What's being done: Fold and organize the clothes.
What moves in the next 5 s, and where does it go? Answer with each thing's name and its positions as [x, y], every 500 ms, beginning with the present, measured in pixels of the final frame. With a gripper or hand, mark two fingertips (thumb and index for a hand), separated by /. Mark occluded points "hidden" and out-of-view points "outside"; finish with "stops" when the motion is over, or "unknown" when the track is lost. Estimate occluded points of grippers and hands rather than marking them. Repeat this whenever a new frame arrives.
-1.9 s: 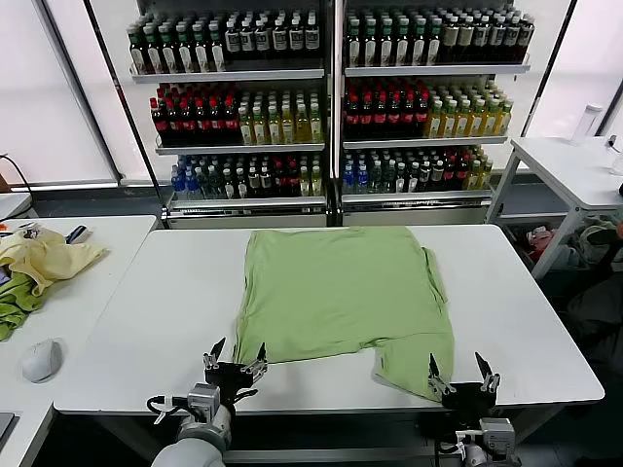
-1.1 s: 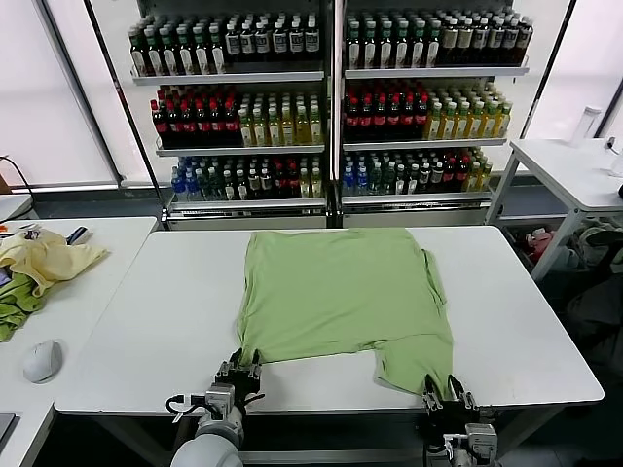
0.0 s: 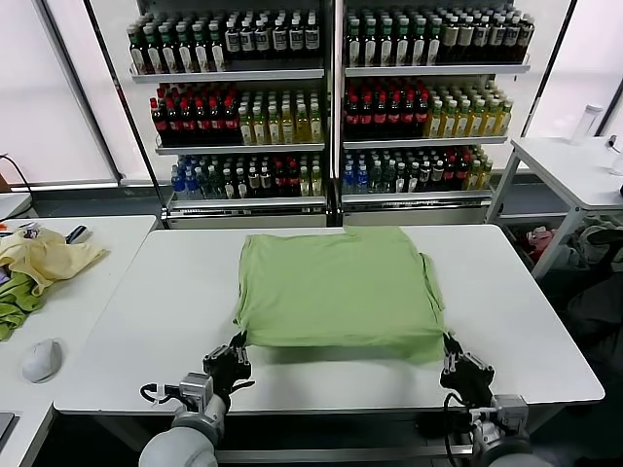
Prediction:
light green shirt: [341, 293] [339, 277] [337, 276] [336, 275] [336, 275] [336, 275] [335, 276] [335, 282] [338, 306] [340, 331] [340, 331]
grey handheld controller: hidden [621, 175] [620, 183] [621, 182] [619, 188] [614, 195] [617, 195] [619, 196] hidden hidden hidden
human hand on the right: outside [621, 185]/[610, 200] [621, 190]/[605, 203] [621, 188]/[609, 197] [621, 193]/[607, 204] [621, 194]/[600, 216] outside outside outside outside outside
robot's left gripper: [242, 334]/[245, 334] [248, 313]/[251, 313] [253, 304]/[256, 304] [244, 302]/[254, 305] [228, 306]/[259, 313] [236, 309]/[263, 314] [249, 313]/[256, 314] [247, 319]/[250, 320] [238, 345]/[241, 345] [225, 372]/[235, 374] [210, 355]/[243, 364]
robot's right gripper: [451, 326]/[447, 326] [450, 290]/[447, 291] [438, 273]/[435, 274] [430, 274]/[417, 277] [454, 290]/[421, 296] [444, 303]/[415, 305] [431, 306]/[423, 307] [433, 316]/[430, 316] [445, 344]/[441, 344] [464, 358]/[447, 360] [472, 321]/[432, 327]

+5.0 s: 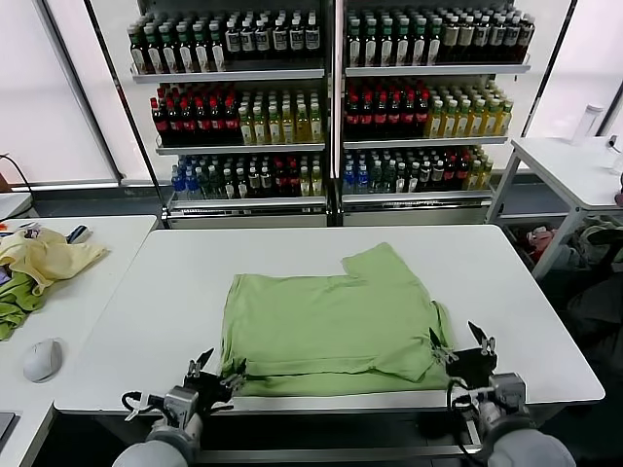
light green shirt: [340, 331] [340, 331] [340, 331] [340, 331] [339, 331] [338, 331] [338, 330] [339, 334] [343, 346] [343, 350] [343, 352]
grey handheld controller: hidden [608, 166] [590, 166] [581, 173] [585, 180] [597, 170] [614, 160] hidden hidden hidden [617, 220]
human hand on the right: outside [621, 163]/[586, 182] [603, 150]/[569, 181] [592, 151]/[562, 189] [593, 159]/[568, 199] [607, 150]/[581, 191] [619, 156]/[601, 184] outside outside outside [621, 224]/[609, 241]
robot's left gripper: [210, 355]/[243, 364] [216, 316]/[251, 325] [222, 282]/[255, 288] [221, 275]/[252, 280] [227, 283]/[252, 286] [239, 289]/[246, 290] [240, 285]/[242, 285] [242, 288]/[244, 288] [242, 315]/[244, 315] [236, 329]/[249, 332] [210, 334]/[246, 336]
robot's right gripper: [472, 321]/[432, 327] [458, 279]/[420, 284] [434, 251]/[402, 256] [417, 247]/[387, 251] [396, 260]/[379, 262] [387, 265]/[384, 266] [396, 253]/[394, 253] [416, 258]/[413, 259] [432, 292]/[429, 292] [436, 310]/[421, 312] [447, 318]/[412, 322]

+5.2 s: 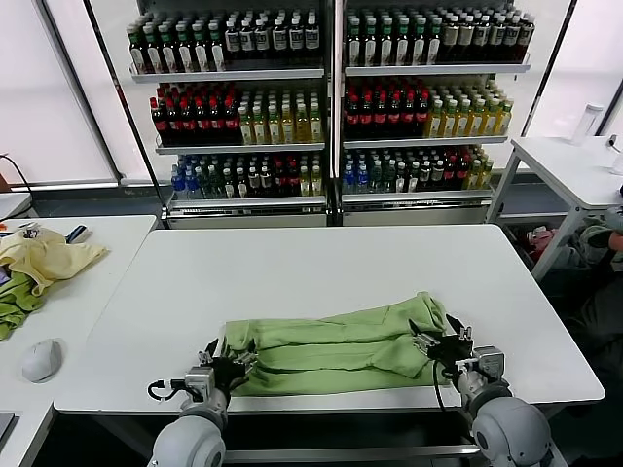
light green shirt: [343, 352] [331, 351] [293, 348] [224, 336] [260, 335] [270, 336] [273, 337] [275, 339] [275, 339] [275, 339] [263, 335]
grey handheld controller: [617, 220] [607, 219] [578, 182] hidden hidden hidden hidden [604, 202] [603, 212] [601, 216] [591, 200]
human hand on the right: [621, 224]/[609, 241] [619, 219]/[594, 240] [595, 161]/[548, 199] outside outside outside outside [617, 193]/[581, 214] [608, 201]/[589, 229] [593, 208]/[592, 236] [570, 200]/[577, 222]
robot's left gripper: [214, 341]/[251, 342] [225, 351]/[243, 350] [196, 345]/[200, 344] [122, 308]/[126, 307] [211, 295]/[214, 294] [285, 306]/[291, 306] [299, 303]/[327, 305] [222, 310]/[258, 307] [207, 336]/[243, 333] [222, 342]/[241, 339] [228, 335]/[230, 334]

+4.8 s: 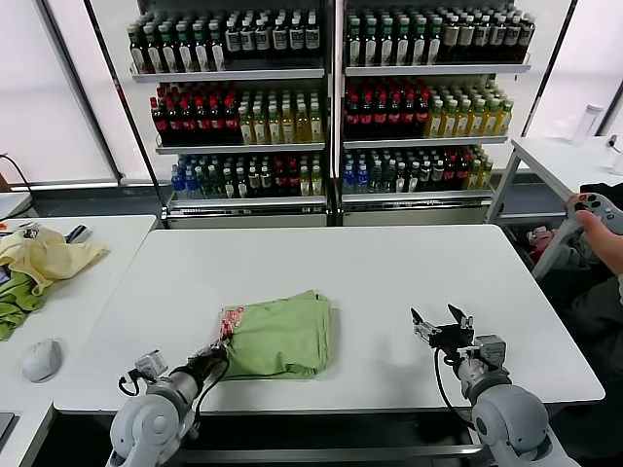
light green shirt: [275, 339] [243, 329] [255, 314] [267, 299] [303, 297] [327, 304] [327, 304] [326, 304] [329, 302] [338, 291] [351, 285]
grey handheld controller: [600, 213] [578, 180] hidden hidden hidden hidden hidden hidden hidden hidden hidden
human hand on the right: [579, 212]/[590, 233] [556, 182]/[559, 205] outside outside outside outside outside outside outside outside outside
human hand on the left: [571, 199]/[567, 210] outside outside [567, 202]/[564, 216] [565, 204]/[562, 217] [566, 202]/[563, 214] [563, 204]/[559, 216] [560, 206]/[556, 218] [565, 200]/[561, 212] [565, 200]/[561, 212] [558, 202]/[554, 214]
robot's left gripper: [229, 340]/[235, 338] [211, 320]/[213, 319] [133, 279]/[135, 278] [229, 276]/[231, 275] [335, 277]/[338, 277] [360, 283]/[386, 289] [294, 286]/[332, 290] [235, 297]/[274, 296] [220, 304]/[259, 303] stops
robot's right gripper: [452, 309]/[415, 312] [454, 308]/[417, 312] [453, 304]/[416, 308] [456, 301]/[419, 304] [463, 296]/[426, 298] [459, 294]/[421, 296] [425, 301]/[390, 303] [392, 295]/[365, 293] [373, 291]/[364, 289] [377, 273]/[374, 273] [395, 247]/[386, 250]

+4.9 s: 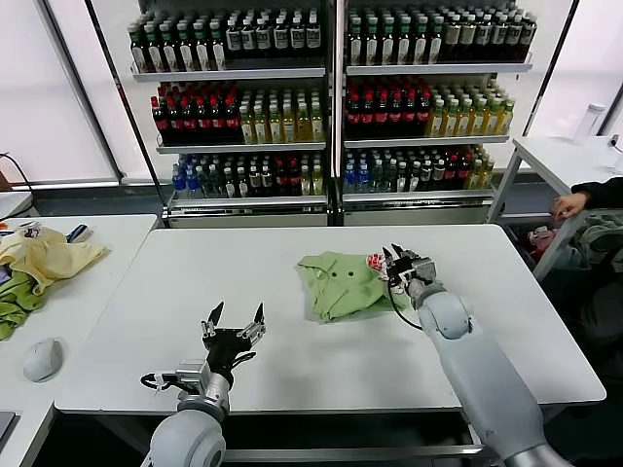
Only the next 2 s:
human hand on the left: [557, 203]/[553, 216] [562, 197]/[559, 208] [564, 195]/[561, 206] [562, 199]/[560, 211] [564, 201]/[561, 213]
robot's left gripper: [220, 307]/[259, 307] [225, 311]/[265, 311] [227, 312]/[268, 314] [226, 318]/[268, 320] unknown
robot's right gripper: [389, 249]/[384, 251] [426, 256]/[400, 262] [461, 294]/[420, 300] [471, 303]/[428, 308] unknown

